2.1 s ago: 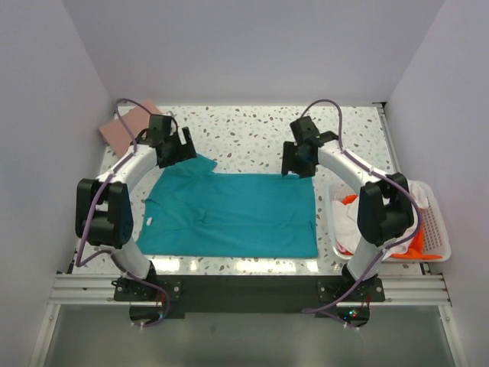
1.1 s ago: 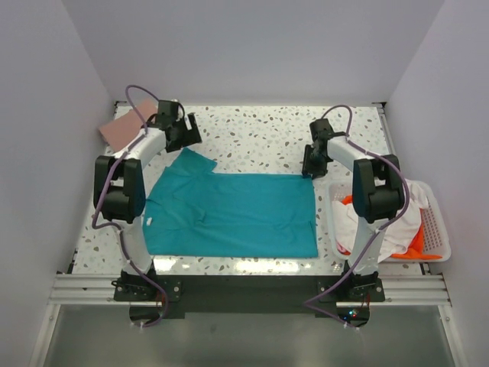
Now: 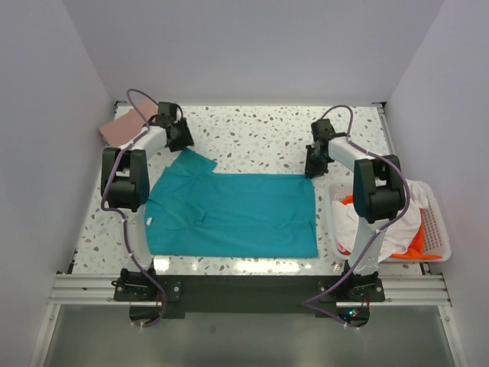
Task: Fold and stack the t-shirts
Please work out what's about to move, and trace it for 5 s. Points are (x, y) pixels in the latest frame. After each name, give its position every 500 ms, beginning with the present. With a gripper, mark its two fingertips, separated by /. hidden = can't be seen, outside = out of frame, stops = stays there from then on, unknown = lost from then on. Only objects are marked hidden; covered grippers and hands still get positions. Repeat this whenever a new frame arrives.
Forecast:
teal t-shirt: (228, 212) (228, 212) (228, 212) (227, 198) (225, 190) (225, 195) (225, 200) (225, 204) stops
robot's left gripper: (183, 148)/(193, 144) (186, 149)/(190, 148) (188, 149)/(188, 149) (188, 131)/(188, 131) (183, 129)/(183, 129) (173, 155)/(173, 155) (164, 176)/(164, 176) (158, 186)/(158, 186) (149, 200)/(160, 193) (154, 186)/(165, 179) (147, 169)/(157, 162)
robot's right gripper: (306, 177)/(309, 177) (307, 178)/(309, 178) (307, 179)/(309, 179) (306, 168)/(306, 168) (304, 157)/(304, 157) (306, 166)/(306, 166) (307, 179)/(307, 179) (309, 187)/(309, 187) (300, 199)/(307, 199) (294, 181)/(304, 181) (291, 191)/(301, 191)

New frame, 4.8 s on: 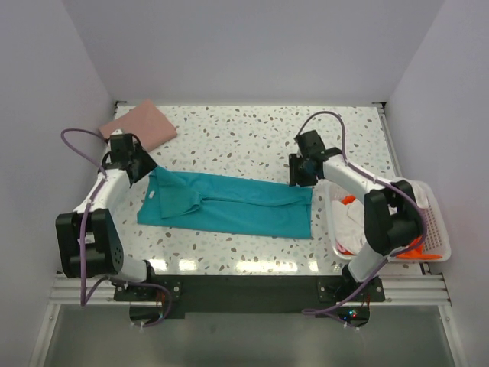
teal t-shirt: (224, 204) (224, 204) (224, 204) (222, 204) (222, 204) (222, 204) (222, 204) (223, 203) (225, 201) (227, 199) (230, 196)
robot's left gripper: (145, 172)/(155, 165) (151, 170)/(160, 162) (155, 171)/(160, 167) (154, 171)/(154, 171) (146, 173)/(151, 170) (137, 157)/(144, 152) (163, 182)/(169, 178) (164, 193)/(170, 189) (165, 186)/(171, 182) (185, 166)/(190, 164) (209, 147)/(215, 145)
robot's right gripper: (290, 185)/(300, 185) (292, 206)/(301, 207) (292, 205)/(301, 205) (291, 206)/(300, 206) (291, 205)/(300, 205) (291, 202)/(300, 202) (286, 194)/(295, 194) (287, 201)/(296, 201) (287, 203)/(297, 204) (287, 216)/(296, 216) (267, 230)/(276, 228)

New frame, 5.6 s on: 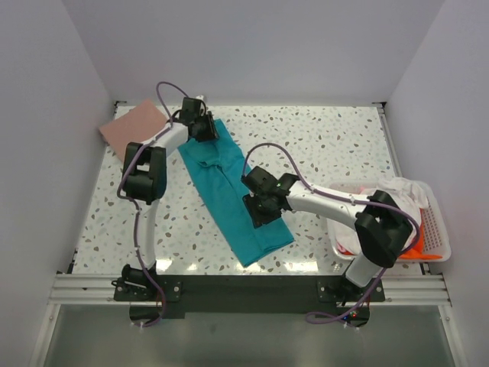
teal t-shirt: (234, 193) (234, 193) (231, 189) (231, 181) stops
robot's left gripper: (213, 138)/(219, 137) (208, 149)/(214, 148) (212, 154)/(217, 152) (222, 142)/(227, 141) (224, 138)/(232, 137) (206, 142)/(218, 140) (191, 203)/(204, 202) (194, 226)/(208, 225) (197, 243)/(210, 243) (202, 250)/(210, 249) (204, 248)/(206, 248)
robot's right gripper: (255, 227)/(264, 223) (257, 233)/(265, 229) (246, 234)/(254, 230) (235, 231)/(243, 227) (235, 227)/(243, 223) (256, 239)/(264, 234) (252, 242)/(261, 238) (256, 245)/(260, 243) stops

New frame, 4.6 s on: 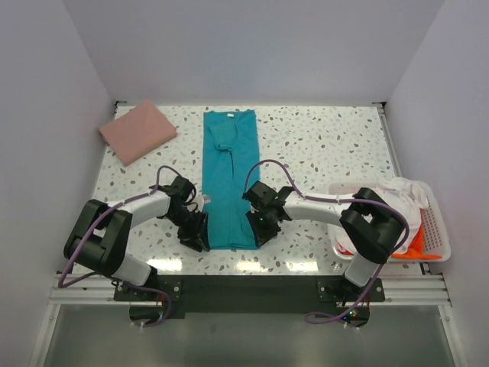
teal t-shirt: (231, 180) (231, 180) (231, 178) (231, 171) (231, 164) (229, 157) stops
robot's left gripper: (202, 250)/(209, 249) (204, 248)/(204, 248) (204, 235)/(204, 235) (207, 216)/(207, 216) (204, 196)/(204, 196) (202, 172)/(202, 172) (202, 156)/(204, 156) (195, 158)/(209, 154) (202, 176)/(215, 173) (203, 186)/(216, 182) (202, 189)/(215, 185)
robot's right gripper: (257, 245)/(260, 244) (258, 245)/(259, 244) (260, 244)/(260, 244) (258, 225)/(258, 225) (259, 199)/(259, 199) (254, 172)/(254, 172) (253, 156)/(254, 156) (248, 155)/(263, 153) (235, 166)/(249, 163) (236, 171)/(249, 169) (238, 152)/(252, 151)

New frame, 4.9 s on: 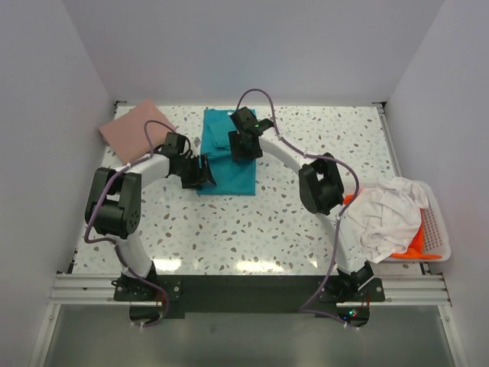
teal t-shirt: (228, 153) (226, 156) (226, 156) (226, 156) (226, 156) (226, 156) (226, 156) (227, 154) (227, 151) (230, 173) (235, 196)
robot's left gripper: (202, 188)/(215, 184) (200, 190)/(214, 187) (196, 178)/(211, 175) (192, 194)/(206, 191) (192, 194)/(206, 191) (191, 196)/(204, 193) (195, 197)/(202, 195) (200, 192)/(200, 192) (197, 166)/(197, 166) (194, 186)/(194, 186) (193, 209)/(193, 209)
robot's right gripper: (237, 160)/(251, 158) (245, 146)/(259, 147) (246, 175)/(260, 175) (244, 190)/(257, 190) (248, 197)/(256, 196) (251, 197)/(252, 197) (251, 198)/(252, 198) (252, 197)/(252, 197) (251, 178)/(251, 178) (261, 186)/(261, 186) (266, 215)/(266, 215)

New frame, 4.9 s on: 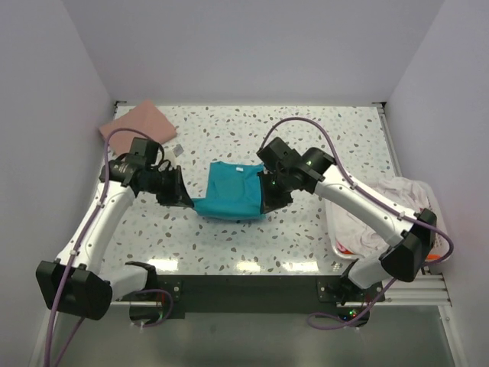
teal t-shirt: (234, 191) (238, 207) (239, 207) (240, 216) (241, 222) (241, 223) (243, 217) (244, 206) (241, 195) (240, 187) (241, 186)
robot's left gripper: (193, 205)/(193, 205) (198, 221)/(198, 221) (200, 221)/(200, 221) (201, 240)/(201, 240) (200, 251)/(200, 251) (202, 242)/(202, 242) (207, 217)/(207, 217) (209, 199)/(209, 199) (205, 184)/(205, 184) (193, 163)/(205, 154) (196, 170)/(209, 162)
robot's right gripper: (263, 210)/(263, 210) (270, 217)/(270, 217) (273, 217)/(273, 217) (282, 237)/(282, 237) (284, 253)/(284, 253) (283, 240)/(283, 240) (282, 208)/(282, 208) (279, 184)/(279, 184) (271, 172)/(271, 172) (259, 152)/(272, 153) (260, 149)/(276, 151)

